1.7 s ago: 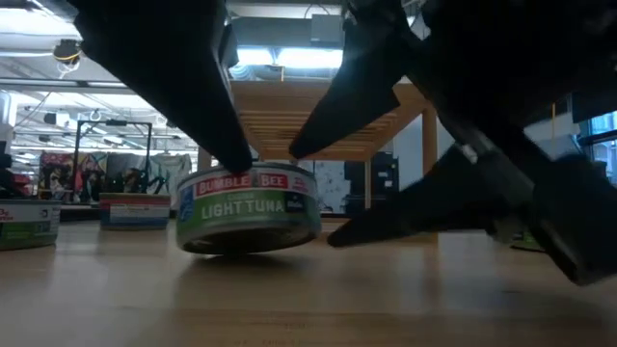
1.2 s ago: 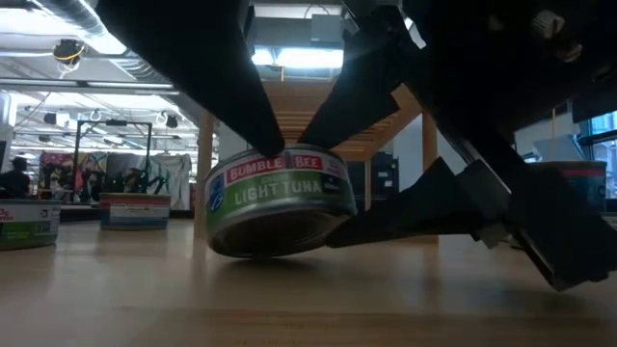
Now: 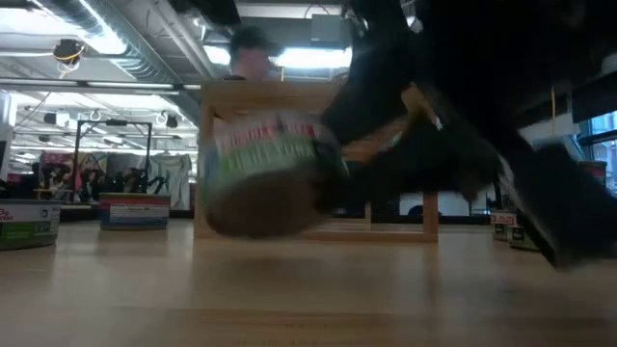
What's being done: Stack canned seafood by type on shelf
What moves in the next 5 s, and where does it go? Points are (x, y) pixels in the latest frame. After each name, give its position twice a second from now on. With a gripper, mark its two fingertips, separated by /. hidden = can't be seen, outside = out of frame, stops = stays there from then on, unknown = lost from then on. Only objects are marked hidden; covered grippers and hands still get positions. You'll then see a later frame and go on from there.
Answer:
green Bumble Bee tuna can: (272, 174) (254, 12) (286, 34) (289, 66) (291, 60) (293, 58) (294, 66) (294, 72) (298, 77) stops
robot's left gripper: (226, 23)/(216, 2) outside outside outside (276, 32)/(277, 31) (278, 23)/(278, 23) (287, 43)/(287, 43) (289, 55)/(289, 55) (289, 56)/(289, 56) (289, 56)/(289, 56) (291, 65)/(291, 64)
robot's right gripper: (308, 186)/(295, 149) outside (307, 37)/(304, 16) (304, 77)/(303, 60) (300, 83)/(298, 66) (311, 54)/(310, 37) (309, 76)/(307, 60) (308, 78)/(305, 62) (306, 80)/(302, 61) (306, 83)/(301, 59) (304, 86)/(295, 59)

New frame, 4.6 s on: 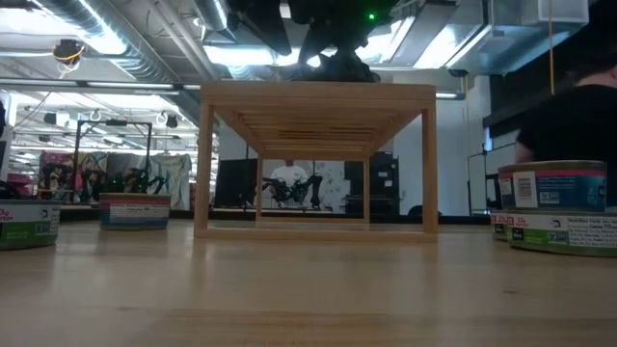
robot's left gripper: (289, 56)/(289, 56) (291, 65)/(291, 64) (290, 66)/(290, 65) (283, 68)/(283, 68) (267, 43)/(268, 43) (159, 22)/(159, 21) outside outside outside outside outside
robot's right gripper: (306, 84)/(301, 58) (303, 86)/(295, 58) (312, 79)/(300, 56) (306, 89)/(293, 69) (314, 66)/(302, 49) outside outside (282, 114)/(253, 92) (255, 118)/(233, 92) (237, 105)/(218, 83) (233, 102)/(215, 81)

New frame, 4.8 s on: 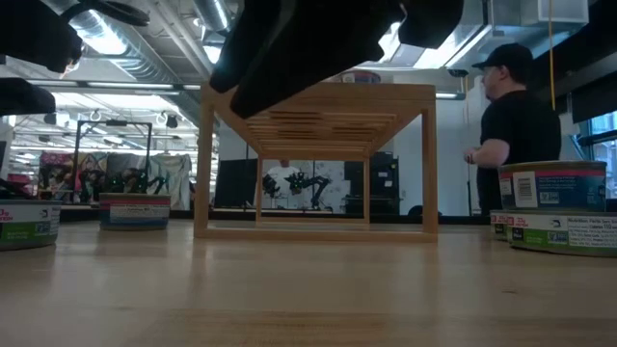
green Bumble Bee tuna can: (8, 225) (13, 225) (17, 224) (21, 224) (25, 224) (38, 219) (63, 212) (98, 207) (111, 203) (112, 202) (118, 199)
robot's left gripper: outside outside outside outside outside outside (33, 175)/(33, 175) (88, 167)/(88, 167) (98, 160)/(98, 160) (102, 160)/(102, 160) (124, 152)/(124, 152)
robot's right gripper: (234, 103)/(216, 81) (233, 102)/(215, 81) (233, 102)/(215, 81) (234, 102)/(215, 81) (233, 102)/(215, 81) (221, 93)/(207, 73) (162, 109)/(156, 79) (156, 190)/(153, 134) (142, 183)/(146, 127) (152, 208)/(158, 148) (155, 206)/(164, 149)

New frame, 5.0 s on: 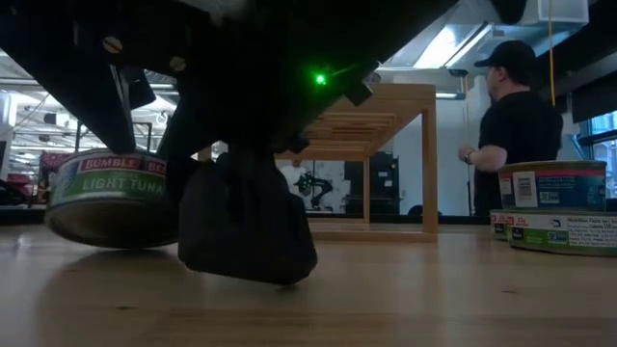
green Bumble Bee tuna can: (118, 199) (116, 195) (138, 190) (204, 130) (271, 71) (308, 44) (303, 60) (299, 64) (299, 68) (297, 73) (296, 76)
robot's left gripper: (124, 152)/(124, 152) (125, 150)/(123, 148) (108, 83)/(100, 68) outside outside outside (291, 38)/(292, 35) (298, 41)/(300, 40) (296, 49)/(297, 49) (295, 52)/(296, 52) (294, 42)/(295, 42)
robot's right gripper: (155, 206)/(164, 149) (157, 195)/(160, 161) (174, 190)/(174, 155) (217, 24)/(216, 0) outside (326, 46)/(324, 31) (315, 60)/(312, 46) (315, 63)/(311, 49) (315, 64)/(310, 50) (315, 76)/(306, 55) (319, 69)/(309, 47)

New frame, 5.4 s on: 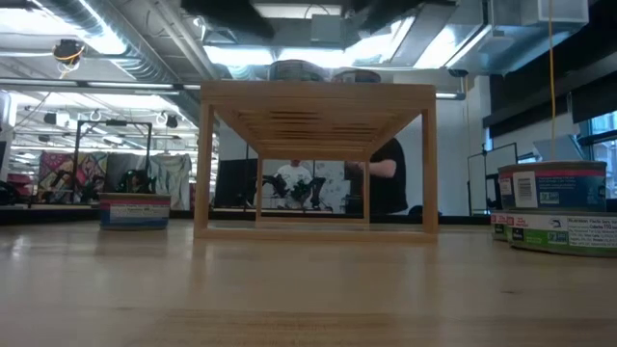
blue salmon can: (135, 212) (135, 212) (135, 212) (135, 212) (135, 212) (136, 212) (137, 212) (139, 212) (139, 212) (128, 213) (118, 213)
robot's left gripper: (275, 36)/(274, 35) (196, 93)/(194, 92) (213, 81)/(211, 80) (201, 57)/(198, 55) (122, 124)/(117, 126) (113, 181)/(98, 190) (112, 198)/(102, 205) (117, 199)/(109, 206) (115, 201)/(114, 202) (115, 196)/(115, 196) (107, 192)/(107, 192)
robot's right gripper: (369, 25)/(356, 6) outside outside (544, 26)/(512, 8) (547, 48)/(514, 27) (547, 47)/(513, 27) (541, 40)/(507, 21) (539, 34)/(502, 16) (544, 23)/(498, 6) outside (501, 17)/(455, 0)

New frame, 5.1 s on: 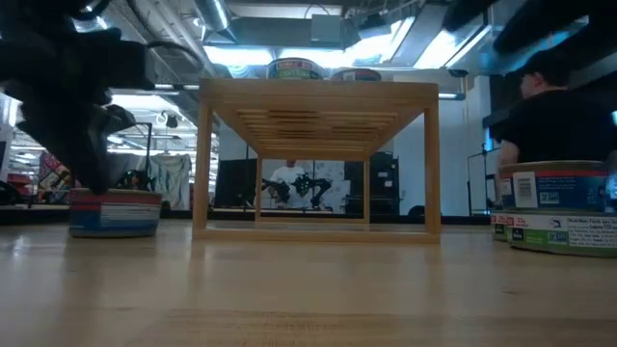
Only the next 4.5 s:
blue salmon can: (116, 213) (90, 205) (100, 221) (87, 225) (94, 227) (100, 229) (100, 229) (100, 229) (108, 228) (120, 225)
robot's left gripper: (98, 192)/(98, 192) (66, 176)/(66, 176) (69, 189)/(69, 189) (50, 185)/(49, 185) (58, 158)/(57, 157) (60, 166)/outside (60, 146)/outside (27, 173)/outside (48, 187)/outside (50, 194)/(48, 195)
robot's right gripper: (492, 43)/(445, 24) (369, 38)/(334, 22) (272, 65)/(243, 43) (170, 194)/(162, 131) (162, 195)/(155, 132) stops

